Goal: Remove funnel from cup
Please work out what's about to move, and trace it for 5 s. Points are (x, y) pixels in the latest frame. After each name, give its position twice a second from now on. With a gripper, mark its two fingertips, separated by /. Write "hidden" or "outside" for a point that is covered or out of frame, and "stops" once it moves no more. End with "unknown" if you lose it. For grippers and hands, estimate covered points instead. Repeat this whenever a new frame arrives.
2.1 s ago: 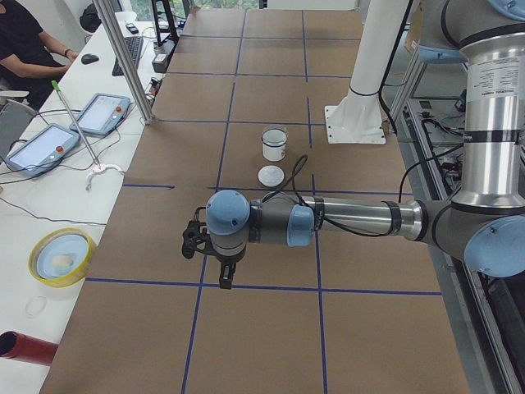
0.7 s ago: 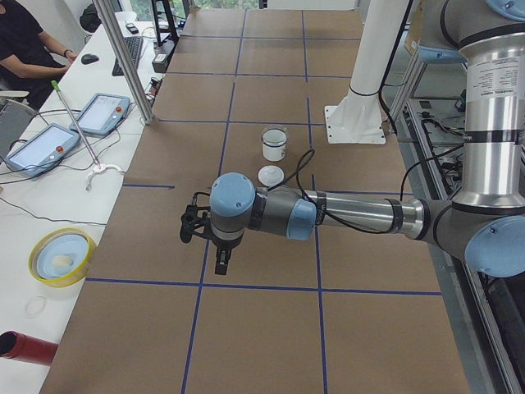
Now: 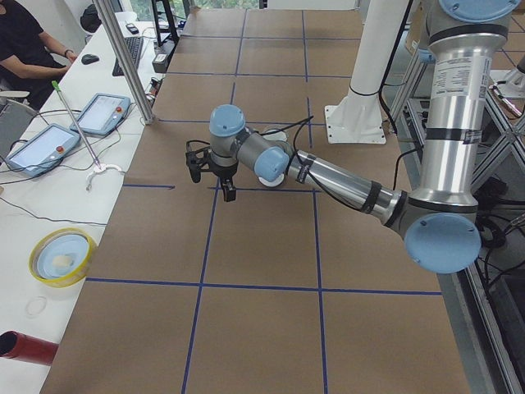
clear funnel: (275, 135) (275, 135) (275, 135) (275, 135) (275, 135) (275, 134) (256, 126) (225, 115) (207, 119) (199, 137) (196, 148)
robot's left gripper: (228, 184)/(219, 163) (251, 137)/(239, 123) (267, 129)/(255, 118) (270, 136)/(259, 127) (270, 136)/(264, 131) (268, 131)/(267, 130) (249, 111)/(248, 111) (214, 100)/(213, 99) (189, 113)/(188, 112) (184, 133)/(183, 133) (192, 141)/(191, 140)

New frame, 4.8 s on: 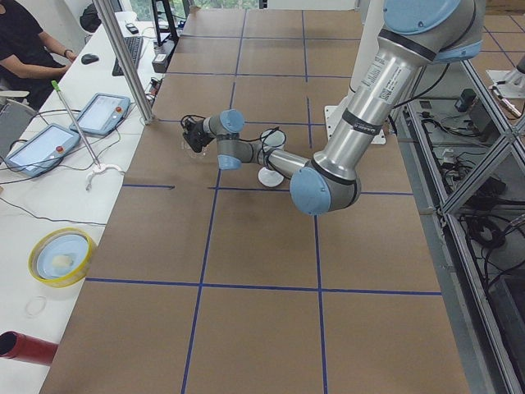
clear funnel: (194, 147) (198, 150) (202, 152) stops
white round lid: (271, 176) (271, 176) (271, 176) (271, 176) (271, 176) (271, 176) (271, 176) (271, 176) (271, 176) (271, 163) (272, 150)
robot's left gripper: (189, 137)/(188, 137) (196, 145)/(195, 144) (200, 148)/(195, 141) (217, 153)/(205, 136) (241, 165)/(227, 150) (261, 172)/(247, 160) (274, 174)/(261, 164) (278, 176)/(267, 167) (275, 174)/(269, 169) (275, 164)/(269, 160) (274, 145)/(268, 141)

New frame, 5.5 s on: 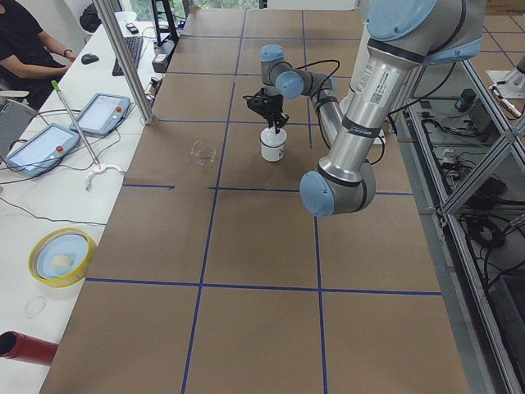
robot's left gripper: (277, 134)/(272, 130) (280, 133)/(274, 130) (280, 131)/(275, 128) (279, 132)/(274, 128) (278, 132)/(273, 129) (278, 132)/(273, 129) (277, 133)/(272, 130) (281, 133)/(268, 125) (279, 132)/(265, 122) (253, 133)/(244, 119) (221, 165)/(219, 148)

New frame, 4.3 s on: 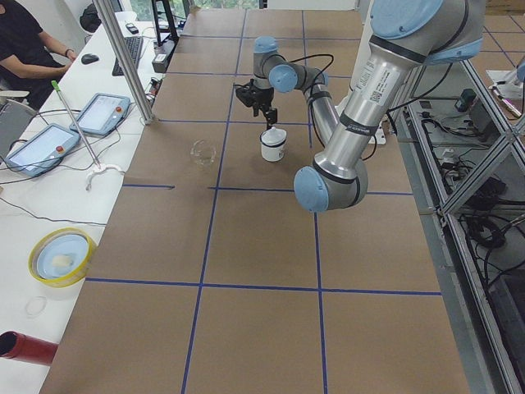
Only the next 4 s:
robot's left gripper: (264, 130)/(253, 118) (232, 150)/(226, 134) (208, 209)/(213, 188) (209, 289)/(220, 259) (223, 295)/(233, 264) (226, 285)/(236, 255) (228, 285)/(235, 254) (228, 292)/(234, 260) (229, 294)/(235, 263)

